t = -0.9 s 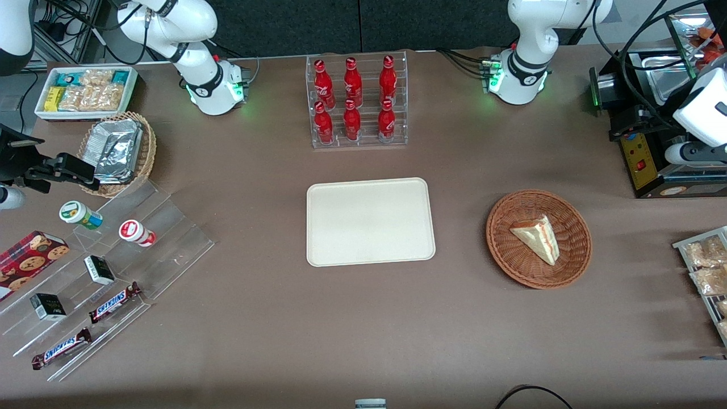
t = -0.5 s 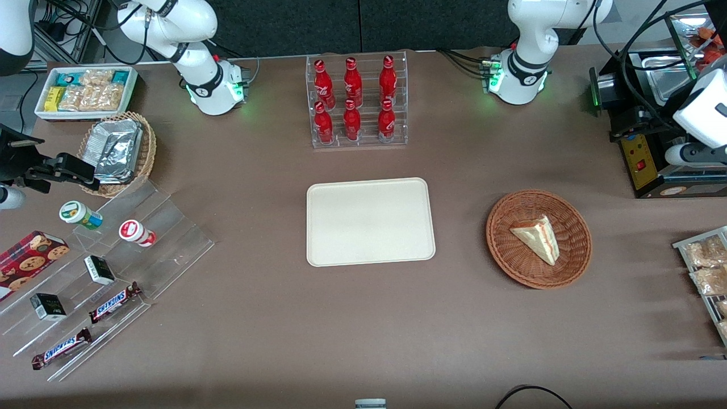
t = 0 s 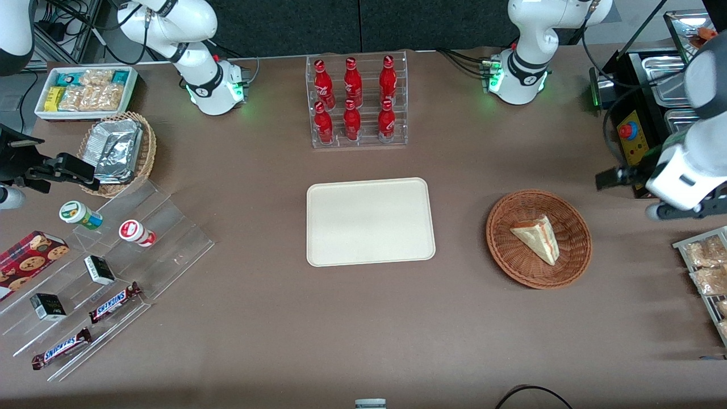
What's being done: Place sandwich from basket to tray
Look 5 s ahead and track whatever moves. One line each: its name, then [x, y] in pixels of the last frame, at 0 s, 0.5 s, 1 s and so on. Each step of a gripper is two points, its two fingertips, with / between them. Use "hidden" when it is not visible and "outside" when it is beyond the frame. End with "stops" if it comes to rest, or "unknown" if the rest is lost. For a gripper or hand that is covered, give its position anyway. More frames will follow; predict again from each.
triangular sandwich: [538, 239] [538, 239] [538, 239] [538, 239] [538, 239] [538, 239] [538, 239] [533, 237] [508, 225] [454, 207] [413, 203]
gripper: [599, 186]/[642, 180] [574, 223]/[604, 205] [559, 235]/[580, 213] [544, 238]/[564, 216] [536, 241]/[556, 220] [531, 238]/[551, 218] [531, 234]/[541, 223] [533, 230]/[536, 226] [503, 211]/[508, 208] [447, 189]/[453, 187] [396, 175]/[402, 174]

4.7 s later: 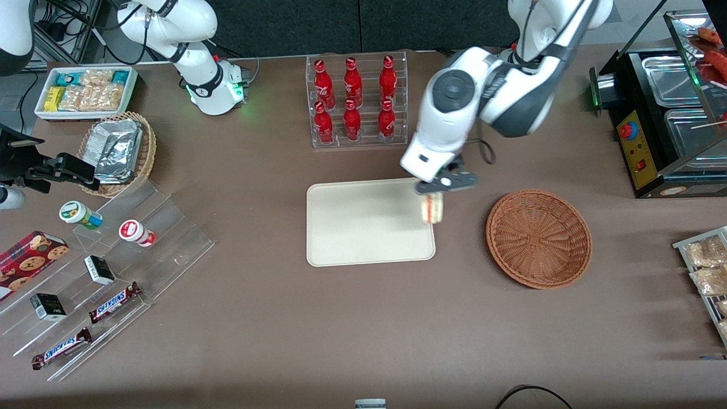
triangular sandwich: [432, 200] [401, 205] [371, 209] stops
gripper: [425, 179]/[431, 178] [386, 183]/[391, 183] [370, 194]/[375, 194] [368, 196]/[373, 196] [364, 197]/[375, 196] [363, 206]/[395, 199] [446, 199]/[483, 184] [535, 180]/[579, 169] [598, 164]/[646, 157] [633, 149]/[683, 145] [629, 144]/[677, 141]

